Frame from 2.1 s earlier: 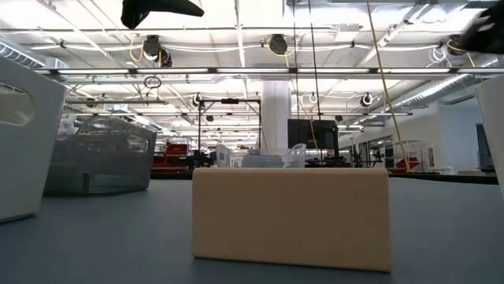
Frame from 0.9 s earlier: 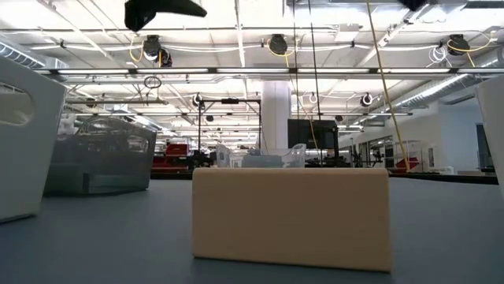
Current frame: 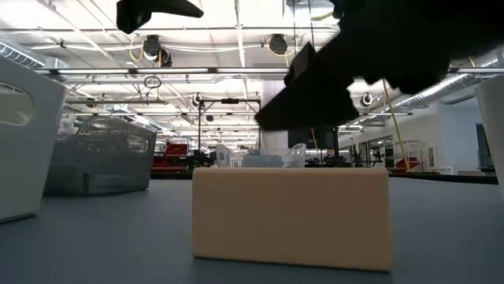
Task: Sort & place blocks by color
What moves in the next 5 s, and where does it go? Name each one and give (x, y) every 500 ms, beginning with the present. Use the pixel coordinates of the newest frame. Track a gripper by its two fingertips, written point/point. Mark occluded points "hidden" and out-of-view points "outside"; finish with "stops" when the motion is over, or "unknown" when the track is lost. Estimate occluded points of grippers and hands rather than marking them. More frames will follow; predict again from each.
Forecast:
tan wooden block: (291, 219) (291, 219) (295, 219) (292, 215) (285, 145) (255, 9) hidden hidden (269, 10) stops
robot's left gripper: (203, 13)/outside (202, 10)/outside (202, 10)/outside (202, 10)/outside (202, 10)/outside (202, 10)/outside (208, 24)/outside (214, 42)/(229, 23) (236, 26)/(251, 7) (258, 16)/outside (260, 16)/outside
robot's right gripper: (306, 38)/(259, 101) (286, 95)/(250, 125) (309, 88)/(267, 135) (313, 191)/(282, 202) (301, 136)/(283, 156) (260, 6)/(256, 17) outside outside (274, 13)/(279, 13) (272, 22)/(276, 22) (270, 16)/(274, 17)

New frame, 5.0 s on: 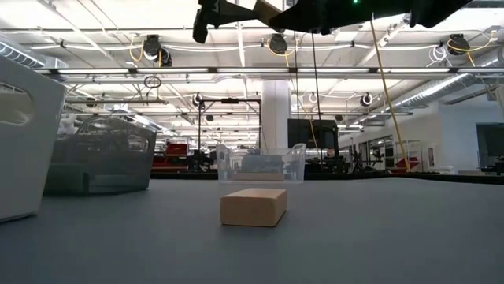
tan wooden block: (269, 14) (268, 17) (270, 66) (272, 115) (272, 144) (269, 159) (267, 175) (267, 175) (267, 175) hidden hidden
tan wooden block: (254, 207) (254, 207) (254, 207) (254, 207) (254, 207) (254, 207) (254, 207) (254, 207) (255, 205) (262, 194) (266, 171)
robot's left gripper: (260, 16)/outside (260, 21)/outside (259, 32)/(270, 7) (258, 33)/(270, 8) (256, 38)/(268, 15) (245, 54)/(257, 33) (233, 41)/(242, 13) (222, 25)/outside (208, 8)/outside (203, 2)/outside (202, 4)/outside
robot's right gripper: (270, 16)/(274, 17) (271, 21)/(274, 22) (287, 65)/(292, 64) (276, 123)/(282, 125) (268, 145)/(276, 146) (266, 107)/(272, 114) (302, 50)/(281, 61) (261, 111)/(237, 117) (250, 171)/(213, 170) (279, 192)/(236, 195) (258, 196)/(248, 196)

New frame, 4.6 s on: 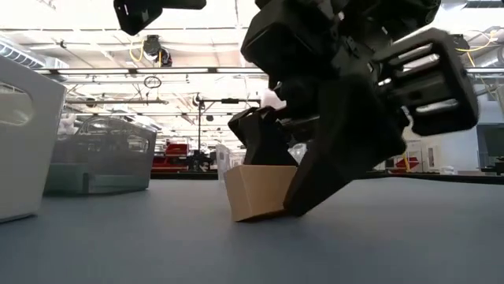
tan wooden block: (264, 192) (266, 166) (262, 104) (264, 27) (284, 23) (280, 96) (276, 124) (274, 134) (279, 169) (280, 177) (280, 177)
robot's left gripper: (203, 2)/outside (201, 6)/outside (208, 13)/outside (222, 32)/(230, 0) (231, 49)/(243, 24) (234, 56)/(246, 35) (234, 60)/(247, 40) (234, 60)/(247, 39) (236, 64)/(249, 48) (191, 49)/(198, 36) (127, 51)/(138, 43)
robot's right gripper: (277, 194)/(236, 197) (258, 194)/(255, 194) (248, 107)/(246, 107) (250, 0)/(250, 1) (271, 5)/(271, 6) (272, 92)/(273, 93) (267, 125)/(269, 126) (264, 114)/(272, 118) (265, 100)/(274, 105) (292, 87)/(297, 94) (317, 88)/(321, 93)

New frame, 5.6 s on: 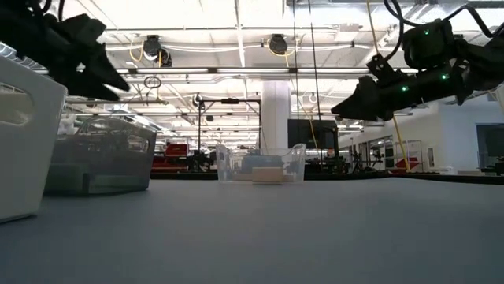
robot's left gripper: (117, 99)/(128, 90) (142, 72)/(133, 59) (136, 96)/(126, 84) (135, 99)/(124, 88) (135, 98)/(124, 87) (142, 80)/(137, 67) (137, 65)/(138, 52) (122, 60)/(127, 48) (110, 62)/(118, 52) stops
robot's right gripper: (331, 109)/(339, 114) (332, 114)/(340, 118) (332, 114)/(340, 118) (332, 114)/(340, 118) (335, 90)/(342, 97) (344, 60)/(351, 69) (361, 65)/(367, 74) (365, 69)/(370, 78) (383, 42)/(388, 53) (396, 35)/(404, 46) (397, 36)/(406, 46)

